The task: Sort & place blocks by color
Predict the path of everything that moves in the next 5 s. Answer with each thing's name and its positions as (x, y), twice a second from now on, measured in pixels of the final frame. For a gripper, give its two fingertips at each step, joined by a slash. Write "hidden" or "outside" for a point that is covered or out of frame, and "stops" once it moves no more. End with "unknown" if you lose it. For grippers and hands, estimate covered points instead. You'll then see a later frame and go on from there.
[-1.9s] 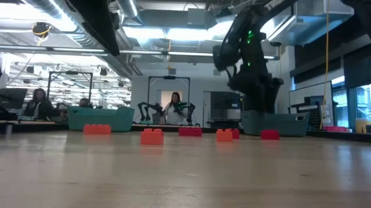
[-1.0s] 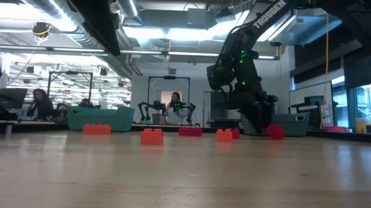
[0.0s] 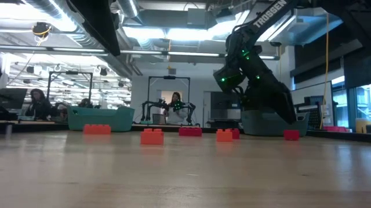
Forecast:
small red block: (291, 135) (289, 135) (289, 135) (289, 135) (290, 135) (286, 135) stops
robot's right gripper: (293, 124)/(296, 122) (308, 141)/(309, 138) (276, 120)/(277, 121) (295, 127)/(289, 127) (295, 130)/(285, 130) (288, 131)/(280, 129) (294, 134)/(284, 133) (291, 132)/(282, 130) (288, 127)/(279, 126) (288, 126)/(279, 126) (291, 133)/(282, 130)

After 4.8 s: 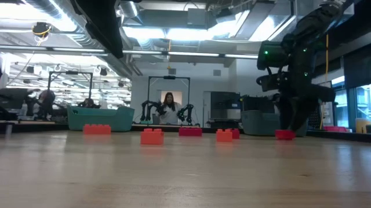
small red block: (285, 135) (282, 135) (282, 134) (282, 134) (282, 134) (282, 134) (283, 134) (287, 128) (295, 112) (318, 76) hidden
robot's left gripper: (122, 57)/(121, 50) (122, 57)/(121, 50) (122, 57)/(121, 50) (122, 57)/(121, 50) (122, 57)/(121, 49) (122, 57)/(122, 50) (122, 57)/(122, 49) (122, 57)/(122, 49) (122, 57)/(121, 50) (121, 58)/(120, 50) (151, 37)/(149, 27)
robot's right gripper: (293, 132)/(284, 131) (290, 134)/(281, 132) (280, 128)/(272, 125) (286, 128)/(274, 123) (289, 129)/(275, 125) (291, 139)/(276, 135) (292, 142)/(277, 139) (291, 142)/(282, 140) (301, 123)/(293, 125) (331, 78)/(319, 85) outside

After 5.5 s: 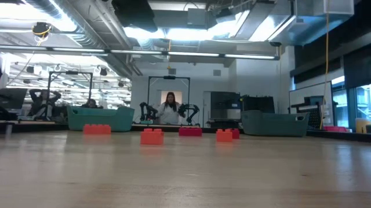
robot's left gripper: (156, 30)/(153, 19) (156, 30)/(153, 19) (156, 30)/(153, 19) (156, 30)/(153, 19) (156, 30)/(153, 19) (156, 30)/(153, 19) (156, 30)/(153, 19) (156, 30)/(153, 19) (163, 39)/(163, 30) (176, 65)/(178, 63) (186, 99)/(187, 98)

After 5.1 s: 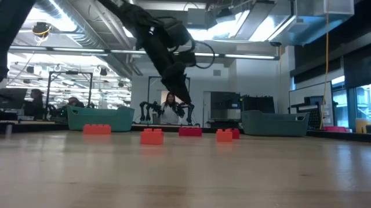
robot's left gripper: (190, 102)/(191, 102) (187, 123)/(188, 125) (187, 124)/(186, 126) (187, 125)/(187, 127) (185, 130)/(185, 131) (184, 130)/(184, 132) (191, 121)/(192, 123) (205, 101)/(206, 101) (196, 105)/(198, 106) (189, 124)/(192, 123) (188, 125)/(188, 126)

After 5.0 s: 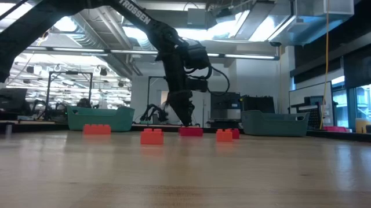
long red block: (191, 132) (191, 132) (192, 132) (199, 132) stops
robot's left gripper: (188, 125)/(188, 126) (186, 129)/(186, 130) (185, 131)/(187, 132) (189, 135)/(191, 136) (189, 136)/(189, 136) (193, 129)/(193, 129) (193, 123)/(193, 123) (188, 122)/(188, 123) (190, 120)/(189, 122) (195, 117)/(191, 121) (204, 116)/(200, 119)

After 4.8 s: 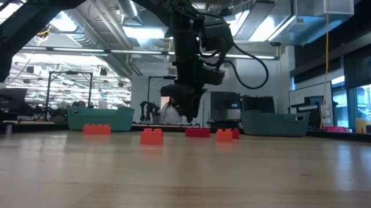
robot's left gripper: (196, 117)/(192, 120) (206, 116)/(202, 119) (202, 117)/(200, 120) (201, 117)/(199, 120) (202, 117)/(201, 120) (200, 118)/(200, 120) (200, 118)/(200, 120) (200, 119)/(200, 121) (205, 115)/(203, 120) stops

